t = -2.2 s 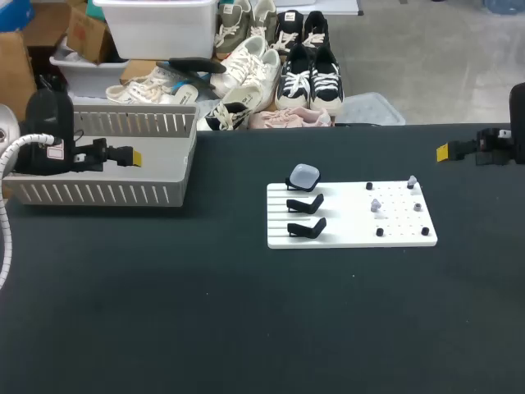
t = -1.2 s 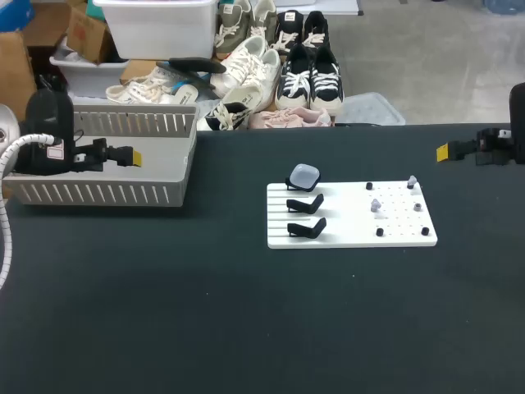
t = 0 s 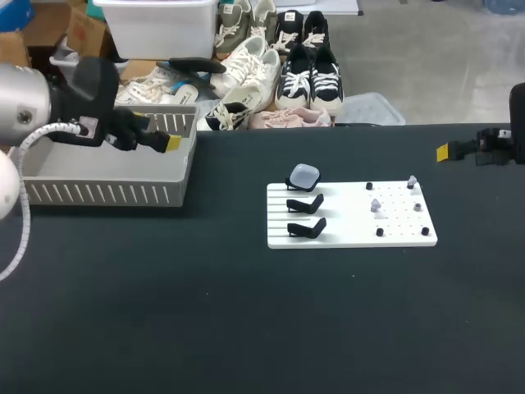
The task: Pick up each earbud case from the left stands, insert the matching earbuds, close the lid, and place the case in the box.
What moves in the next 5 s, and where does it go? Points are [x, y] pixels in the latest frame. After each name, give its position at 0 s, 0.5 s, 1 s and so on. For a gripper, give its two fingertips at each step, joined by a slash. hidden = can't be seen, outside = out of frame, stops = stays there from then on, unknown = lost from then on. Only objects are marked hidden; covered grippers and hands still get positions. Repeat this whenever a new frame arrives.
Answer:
lavender earbud case: [304, 176] [304, 176] [304, 176] [304, 176] [304, 176] [304, 176] [304, 176] [304, 176] [303, 172] [300, 162] [296, 151]
robot's left gripper: [145, 126]/[175, 144] [183, 108]/[200, 140] [224, 122]/[230, 152] [258, 141]/[258, 170] [279, 151]/[278, 179] [287, 167]/[286, 185] [291, 169]/[291, 185] [297, 171]/[297, 185] [299, 172]/[299, 184] [300, 172]/[300, 185] [297, 164]/[297, 172]

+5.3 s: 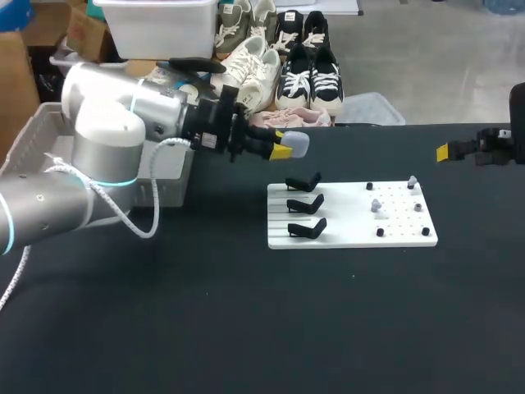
lavender earbud case: [294, 144] [280, 142] [271, 158] [268, 162] [272, 166] [292, 176] [300, 183] stops
robot's left gripper: [291, 145]/[290, 153] [277, 142]/[276, 150] [267, 160]/[266, 171] [264, 161]/[265, 172] [265, 162]/[266, 173] [289, 178]/[289, 190] [298, 182]/[298, 193] stops
robot's right gripper: [440, 156]/[476, 159] [440, 156]/[476, 159] [440, 156]/[476, 159] [440, 156]/[476, 159] [440, 156]/[476, 159] [438, 157]/[474, 159] [405, 162]/[438, 148] [380, 186]/[413, 168] [361, 192]/[396, 175] [340, 195]/[377, 178] [315, 197]/[352, 178]

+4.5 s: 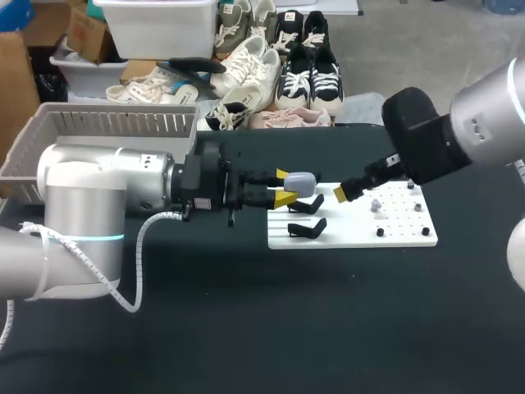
robot's right gripper: [340, 195]/[377, 178] [315, 197]/[352, 178] [308, 197]/[346, 180] [305, 194]/[343, 178] [305, 188]/[344, 174] [320, 159]/[359, 141] [392, 160]/[434, 130] [396, 179]/[439, 151] [399, 183]/[433, 167] [405, 183]/[427, 174] [405, 185]/[424, 176]

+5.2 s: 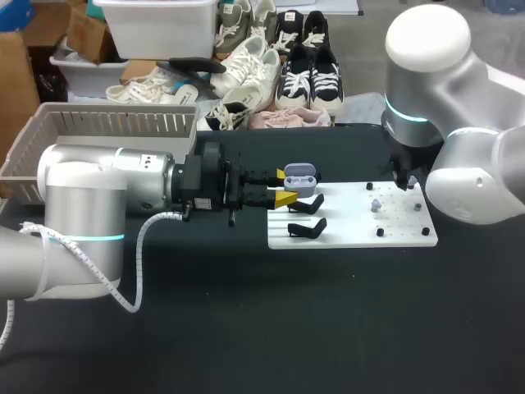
lavender earbud: [412, 181] [412, 181] [412, 181] [412, 181] [413, 180] [415, 171] [408, 164] [379, 159] [350, 156] [346, 160] [342, 163]
robot's right gripper: [406, 185]/[424, 177] [408, 184]/[423, 177] [409, 184]/[422, 178] [410, 185]/[420, 180] [413, 185]/[419, 181] [415, 176]/[422, 173] [408, 164]/[416, 161] [372, 164]/[380, 160] [349, 160]/[358, 156] [348, 160]/[358, 157] [339, 166]/[349, 165]

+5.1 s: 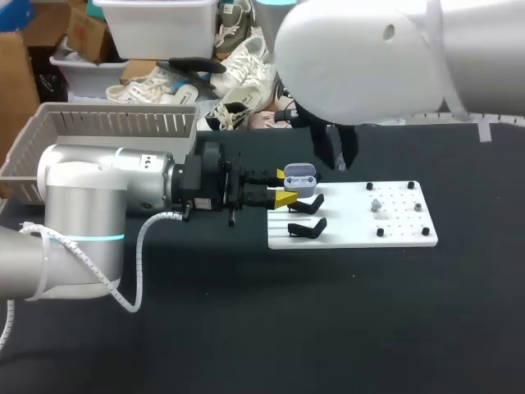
lavender earbud: [341, 163] [332, 159] [328, 158] [315, 161] [305, 166] [303, 174] [304, 176] [304, 177] stops
robot's right gripper: [338, 165]/[348, 164] [327, 159]/[336, 160] [325, 158]/[334, 160] [315, 160]/[323, 163] [304, 162]/[312, 165] [304, 175]/[312, 177] [304, 175]/[311, 177] [305, 176]/[313, 178] [305, 177]/[313, 179] [305, 180]/[313, 183] [300, 172]/[315, 177]

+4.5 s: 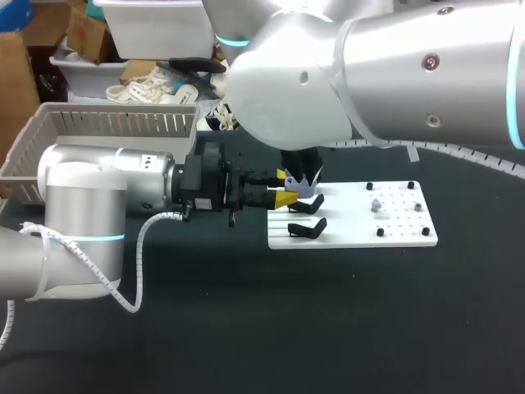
robot's right gripper: [305, 180]/[313, 183] [300, 172]/[315, 177] [344, 147]/[364, 153] [371, 151]/[395, 155] [366, 170]/[405, 178] [370, 190]/[401, 197] [373, 194]/[396, 202] [368, 199]/[390, 207] [368, 202]/[387, 210] [371, 204]/[383, 209] [373, 205]/[380, 208]

